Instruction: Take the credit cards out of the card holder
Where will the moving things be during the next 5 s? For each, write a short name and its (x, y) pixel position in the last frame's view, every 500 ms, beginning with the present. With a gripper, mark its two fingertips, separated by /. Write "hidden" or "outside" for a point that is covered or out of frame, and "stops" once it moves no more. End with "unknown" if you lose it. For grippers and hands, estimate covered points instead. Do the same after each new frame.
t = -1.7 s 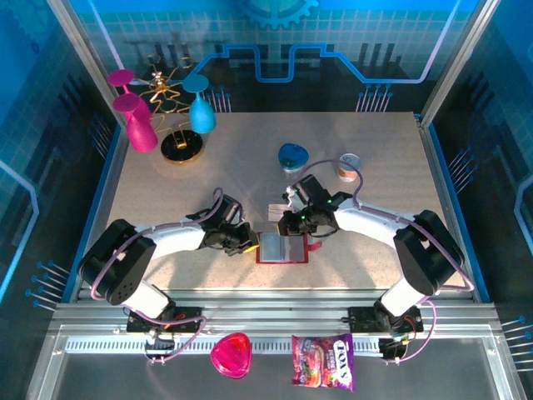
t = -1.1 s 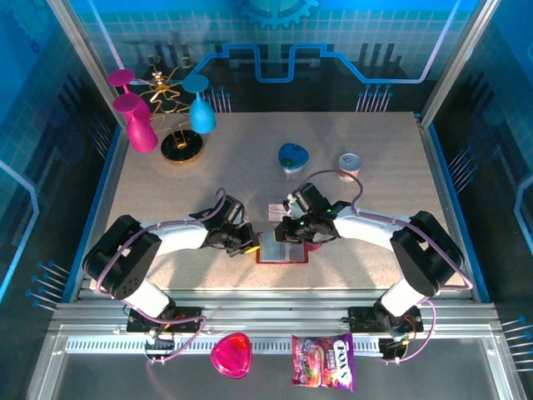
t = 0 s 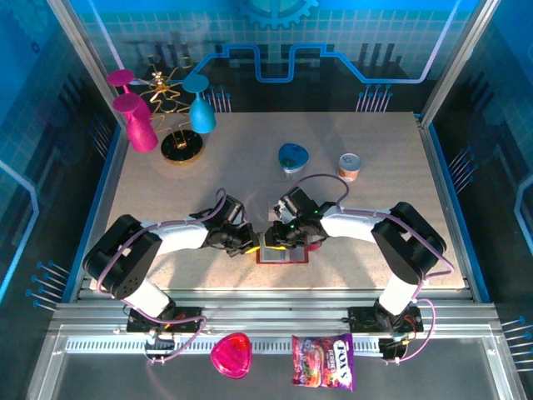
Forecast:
robot's left gripper: (258, 247)/(259, 247) (258, 247)/(259, 247) (258, 247)/(259, 247) (258, 247)/(259, 247) (258, 246)/(259, 246) (263, 245)/(269, 242) (264, 247)/(270, 243) (266, 246)/(269, 244) (266, 245)/(270, 243) (269, 241)/(274, 238) (276, 239)/(283, 235)
robot's right gripper: (266, 245)/(272, 246) (268, 247)/(275, 248) (269, 247)/(276, 248) (272, 247)/(279, 248) (275, 247)/(281, 249) (275, 246)/(280, 248) (275, 246)/(280, 248) (275, 246)/(280, 248) (276, 244)/(281, 246) (285, 238)/(291, 240) (294, 231)/(299, 234)

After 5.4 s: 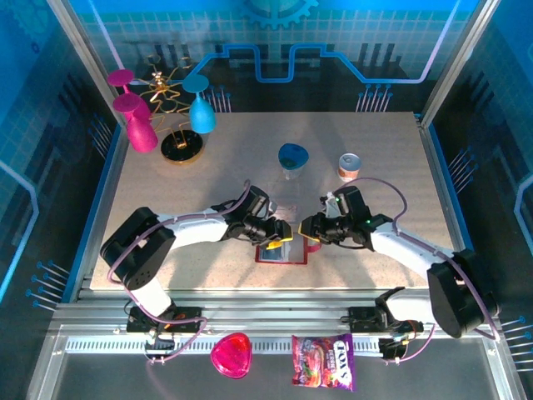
robot's left gripper: (282, 243)/(291, 239) (290, 246)/(300, 241) (291, 246)/(302, 241) (283, 239)/(292, 234) (268, 240)/(277, 236) (266, 241)/(274, 236) (266, 240)/(274, 235) (266, 241)/(274, 236) (267, 243)/(271, 240) (266, 246)/(269, 244) (265, 247)/(268, 246)
robot's right gripper: (300, 231)/(305, 233) (306, 230)/(312, 233) (309, 232)/(315, 235) (303, 237)/(308, 240) (286, 242)/(291, 244) (285, 246)/(290, 248) (286, 246)/(291, 248) (287, 246)/(292, 248) (283, 241)/(288, 243) (279, 242)/(284, 244) (276, 243)/(281, 245)

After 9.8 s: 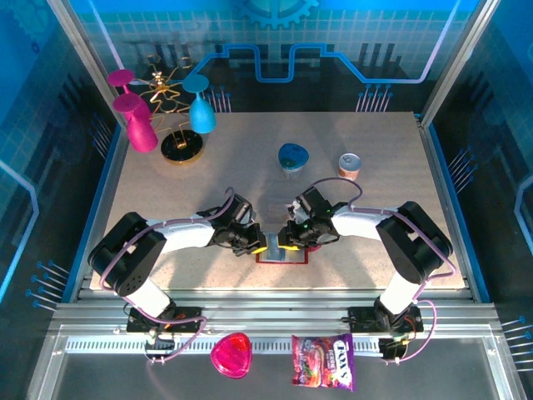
blue credit card: (277, 247) (277, 247) (277, 247) (277, 247) (277, 247) (277, 246) (278, 246) (287, 245) (291, 245) (291, 246) (291, 238)
robot's right gripper: (279, 245)/(285, 246) (279, 243)/(284, 244) (283, 243)/(288, 244) (282, 243)/(287, 245) (283, 245)/(288, 247) (282, 245)/(286, 247) (284, 244)/(285, 245) (295, 243)/(296, 243) stops

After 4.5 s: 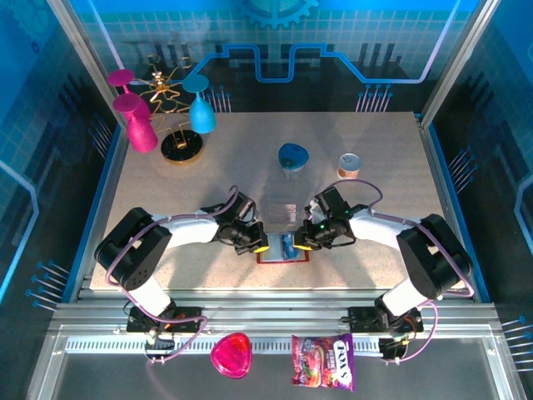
blue credit card: (291, 246) (291, 238) (291, 231) (292, 218) (288, 201) (284, 193) (283, 194) (284, 198) stops
robot's left gripper: (267, 247)/(267, 247) (266, 247)/(267, 247) (263, 239)/(266, 237) (253, 234)/(255, 232) (246, 233)/(248, 231) (243, 231)/(246, 228) stops
robot's right gripper: (294, 244)/(297, 246) (295, 244)/(296, 244) (297, 236)/(297, 236) (298, 217)/(298, 217) (293, 198)/(293, 198) (287, 190)/(287, 190) (285, 192)/(285, 192) (286, 198)/(286, 198) (286, 201)/(286, 197) (285, 189)/(285, 188) (285, 193)/(286, 193)

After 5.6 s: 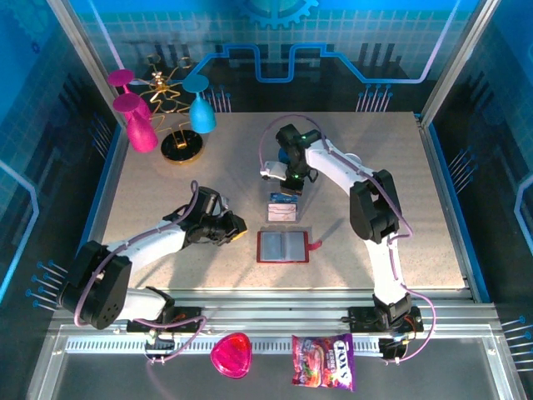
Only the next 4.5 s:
robot's left gripper: (243, 232)/(246, 230) (251, 239)/(253, 238) (259, 243)/(260, 243) (260, 246)/(261, 245) (260, 246)/(260, 246) (260, 246)/(260, 246) (260, 246)/(261, 246) (261, 244)/(262, 244) (264, 243)/(268, 240) (268, 243)/(271, 240)
robot's right gripper: (286, 192)/(286, 192) (284, 192)/(284, 192) (281, 216)/(281, 216) (275, 234)/(276, 234) (266, 244)/(270, 246) (268, 248)/(275, 249) (271, 247)/(277, 249) (273, 247)/(278, 249) stops

